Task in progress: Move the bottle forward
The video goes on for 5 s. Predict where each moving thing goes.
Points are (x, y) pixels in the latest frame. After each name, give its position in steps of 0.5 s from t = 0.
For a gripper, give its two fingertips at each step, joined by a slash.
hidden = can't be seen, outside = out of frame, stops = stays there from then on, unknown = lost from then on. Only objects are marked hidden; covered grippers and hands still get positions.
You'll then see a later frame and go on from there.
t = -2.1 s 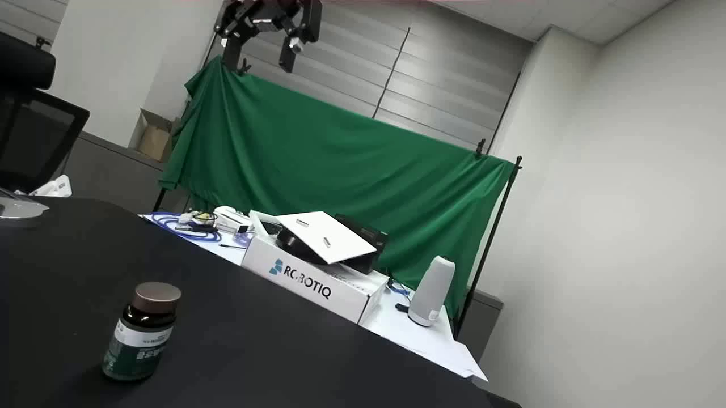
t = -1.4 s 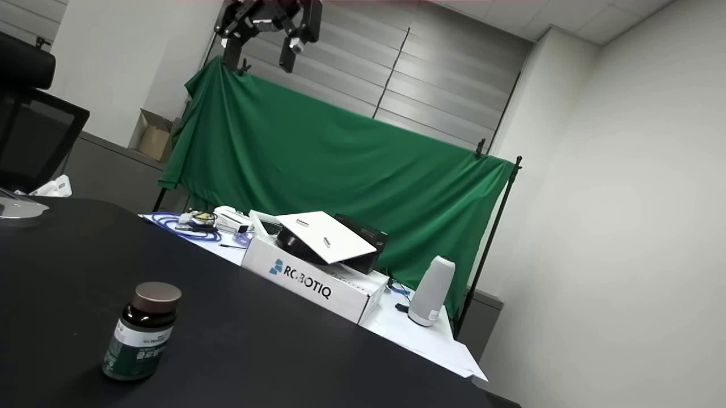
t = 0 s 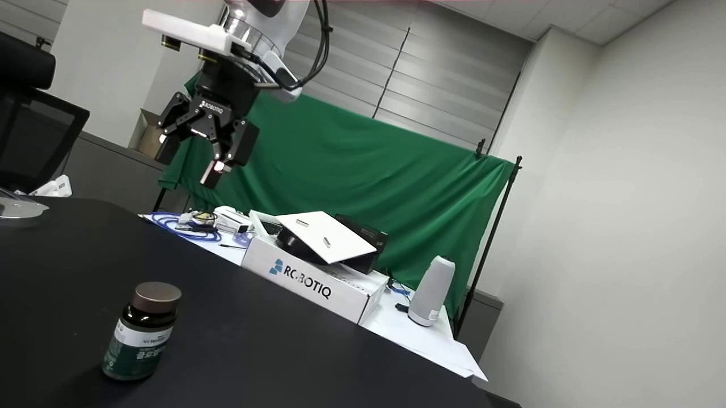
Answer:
dark pill bottle with green label: (142, 332) (142, 332) (142, 332) (142, 332) (142, 332) (142, 332) (142, 332) (142, 332) (142, 332) (145, 330) (157, 313)
gripper: (207, 186)/(165, 165) (208, 210)/(168, 188) (187, 260)/(149, 235) (178, 273)/(140, 247) (179, 279)/(141, 253) (179, 295)/(141, 268) (178, 301)/(141, 274) (185, 302)/(146, 279) (178, 307)/(139, 284) (172, 307)/(146, 292) (185, 294)/(160, 279)

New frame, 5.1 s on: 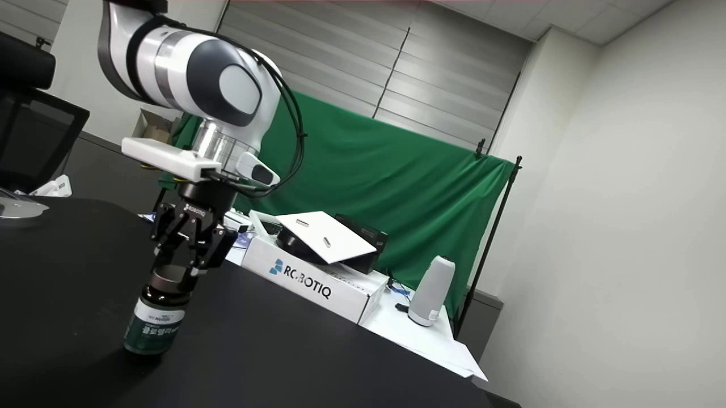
dark pill bottle with green label: (159, 311) (159, 306) (160, 306) (209, 264) (256, 233) (286, 230) (304, 246) (310, 267) (311, 286) (308, 297) (306, 303)
gripper: (185, 290)/(160, 276) (185, 286)/(160, 271) (186, 285)/(161, 271) (228, 246)/(204, 234) (277, 215)/(254, 205) (304, 214)/(284, 207) (321, 234)/(302, 227) (326, 254)/(307, 246) (327, 275)/(307, 268) (325, 287)/(306, 279) (325, 290)/(303, 280)

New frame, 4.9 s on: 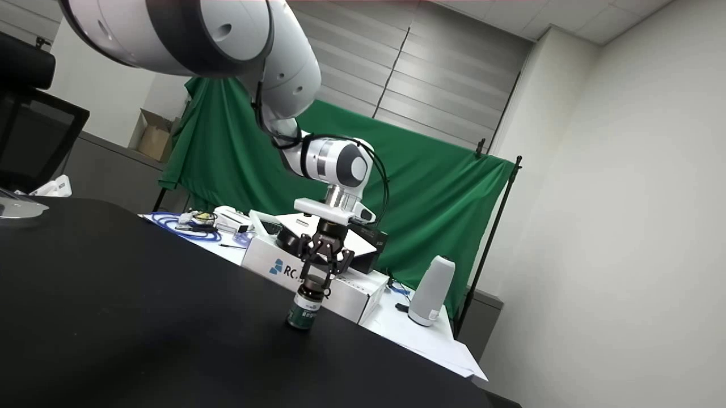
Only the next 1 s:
gripper: (324, 291)/(303, 282) (341, 266)/(312, 255) (359, 230)/(329, 220)

